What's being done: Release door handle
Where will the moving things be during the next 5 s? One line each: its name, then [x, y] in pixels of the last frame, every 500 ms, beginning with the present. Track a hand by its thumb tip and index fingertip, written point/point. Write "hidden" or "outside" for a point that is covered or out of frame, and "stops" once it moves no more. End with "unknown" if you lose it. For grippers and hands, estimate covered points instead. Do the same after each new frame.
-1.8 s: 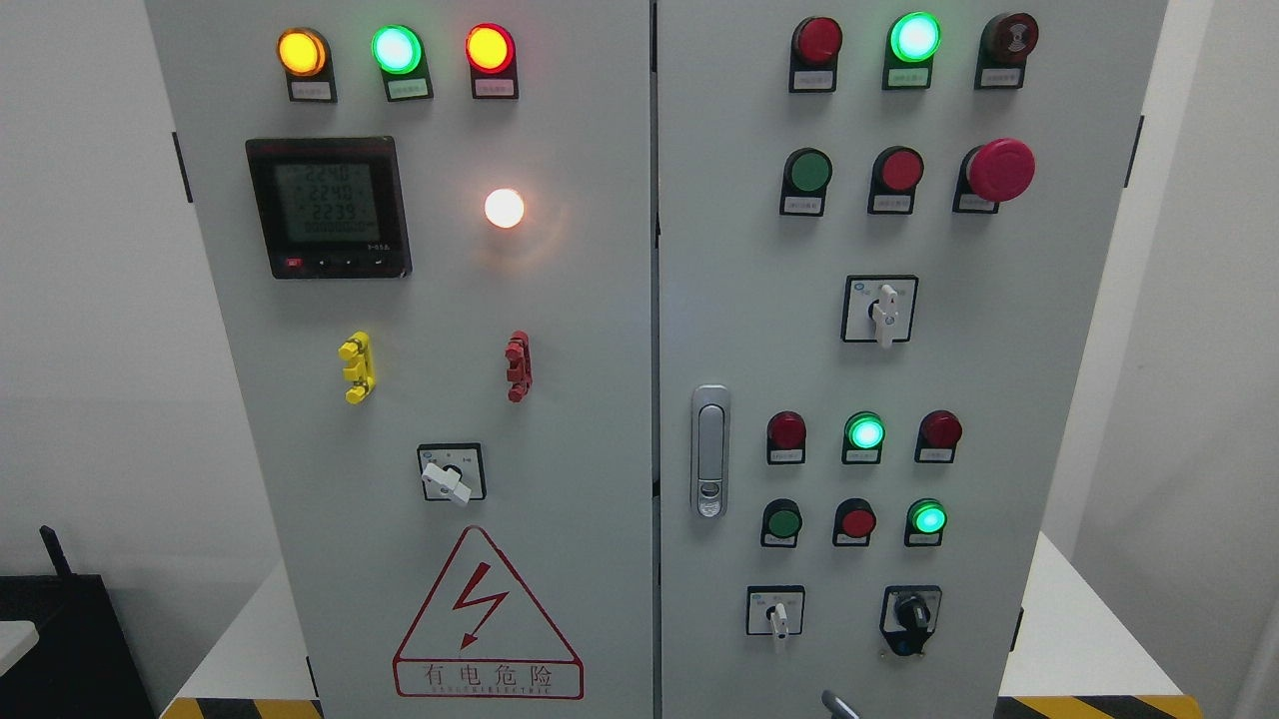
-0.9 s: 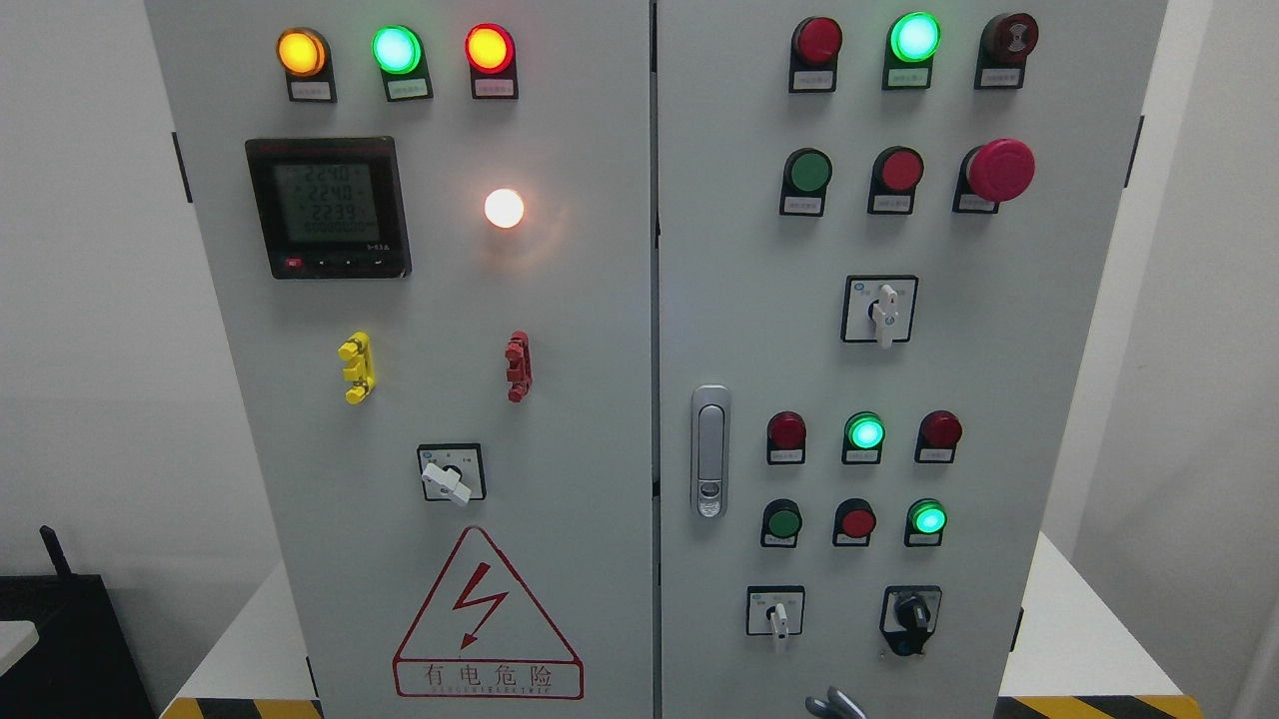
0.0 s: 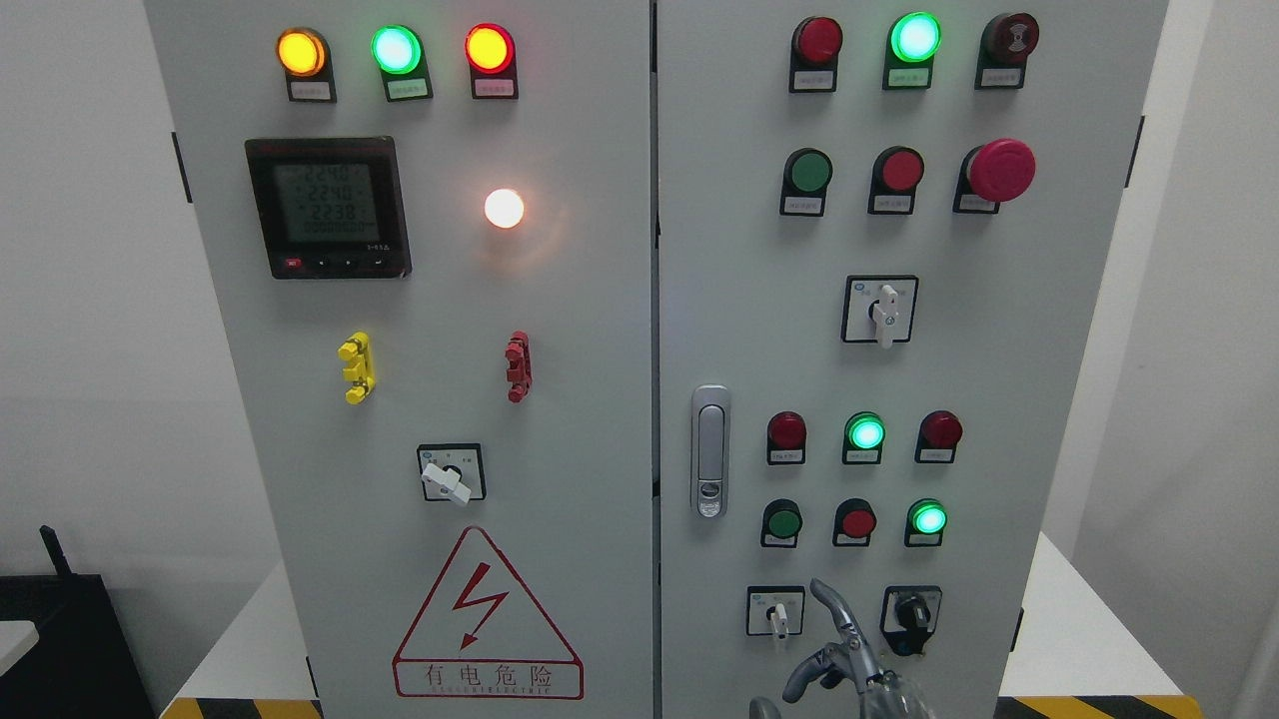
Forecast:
five-fingered robot hand: [759, 705]/[815, 585] [728, 675]/[782, 557] [696, 645]/[749, 529] [677, 630]/[727, 515] [666, 625]/[712, 512] [664, 620]/[707, 509] [668, 615]/[709, 505] stops

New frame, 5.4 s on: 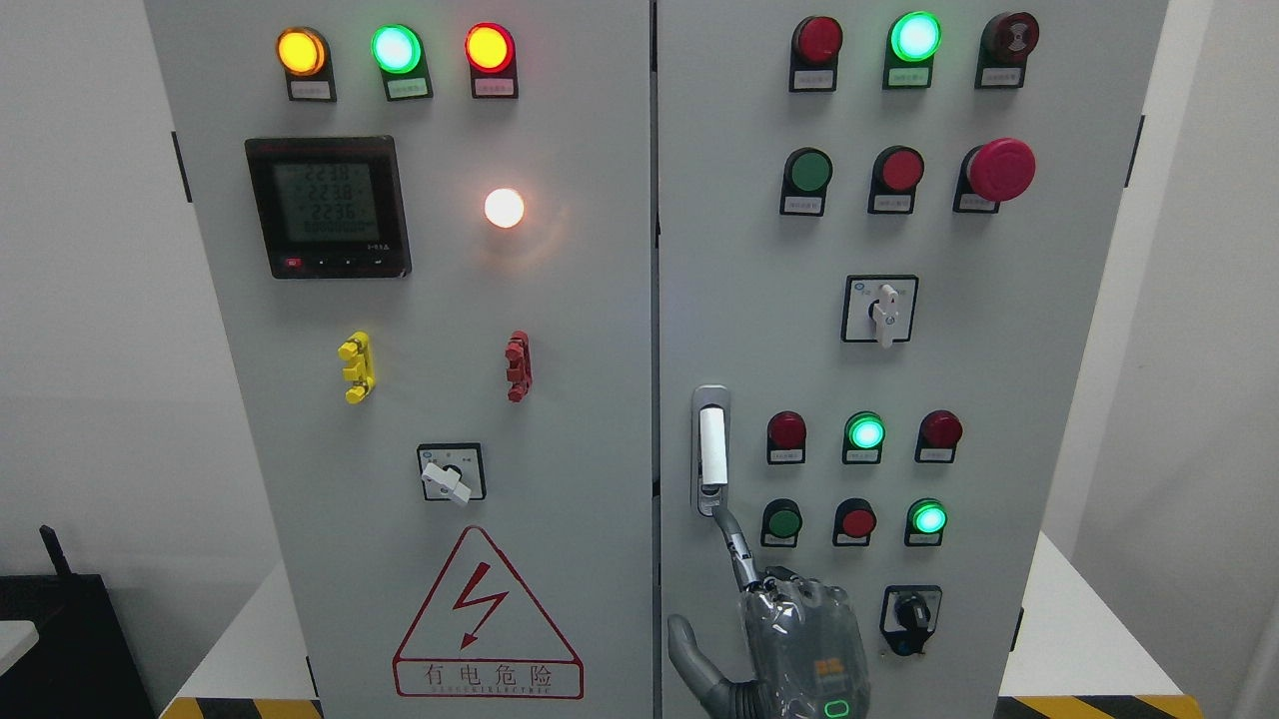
five-fingered robot hand: [677, 619]/[717, 507] [685, 640]/[723, 540] [695, 633]/[725, 585] [700, 585]/[747, 590] [700, 559]/[753, 583] [698, 539]/[756, 572] [698, 522]/[758, 561] [700, 509]/[760, 550] [699, 499]/[761, 542] stops

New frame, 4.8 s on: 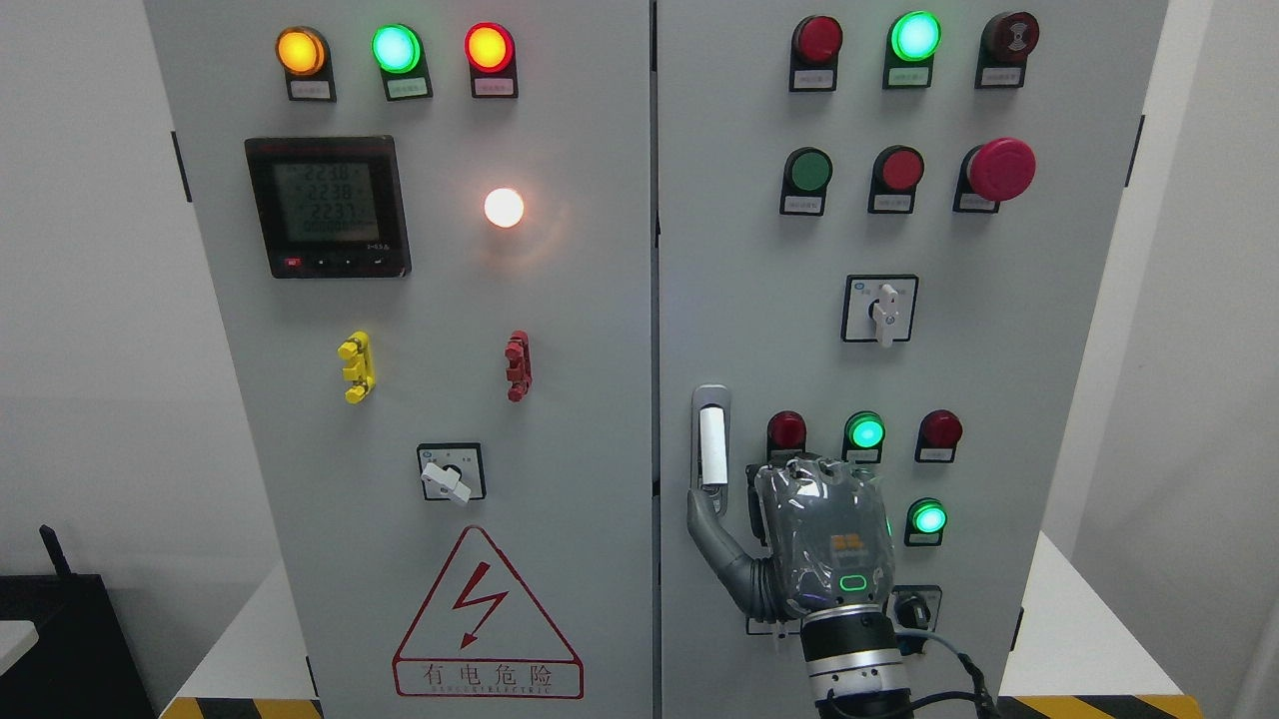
robot's right hand: [743, 520] [742, 515] [741, 513] [741, 513] [742, 512] [747, 511] [749, 510] [751, 509] [754, 508] [759, 507] [765, 505]

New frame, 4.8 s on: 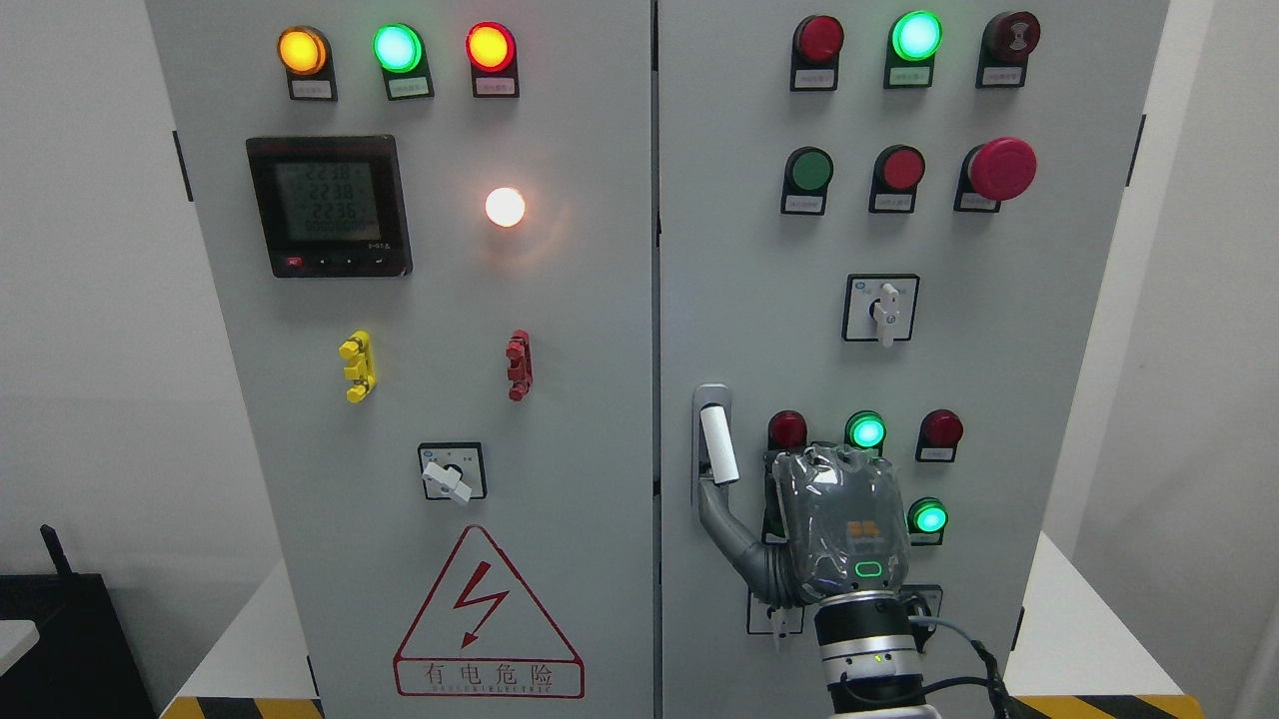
five-fingered robot hand: [705, 479]/[775, 529] [715, 476]/[783, 527] [724, 474]/[790, 524] [730, 474]/[795, 521] [737, 475]/[801, 518] [742, 473]/[805, 515] [746, 468]/[808, 510] [748, 461]/[813, 503] [751, 456]/[817, 498] stops

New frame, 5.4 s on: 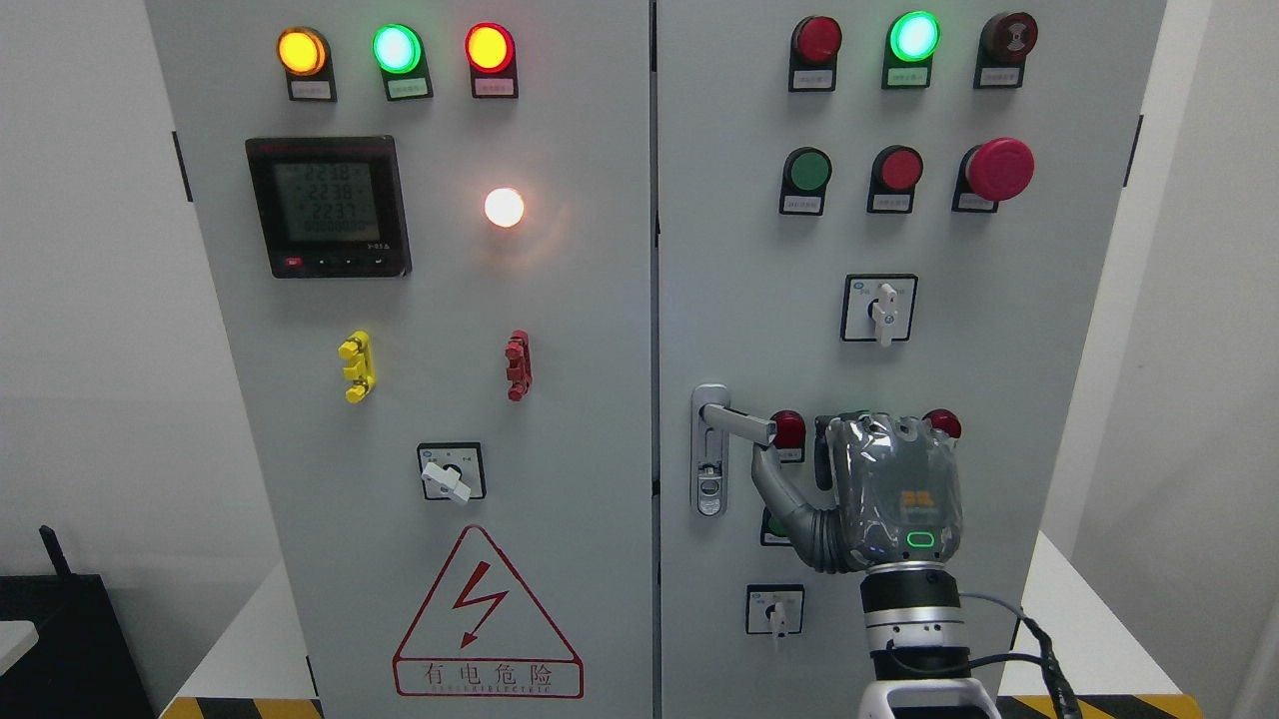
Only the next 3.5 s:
five-fingered robot hand: [759, 445]/[823, 485] [759, 450]/[823, 491] [759, 463]/[821, 507] [765, 497]/[828, 539] [774, 516]/[836, 545] [774, 528]/[817, 512] [798, 557]/[823, 469] [830, 584]/[855, 454]

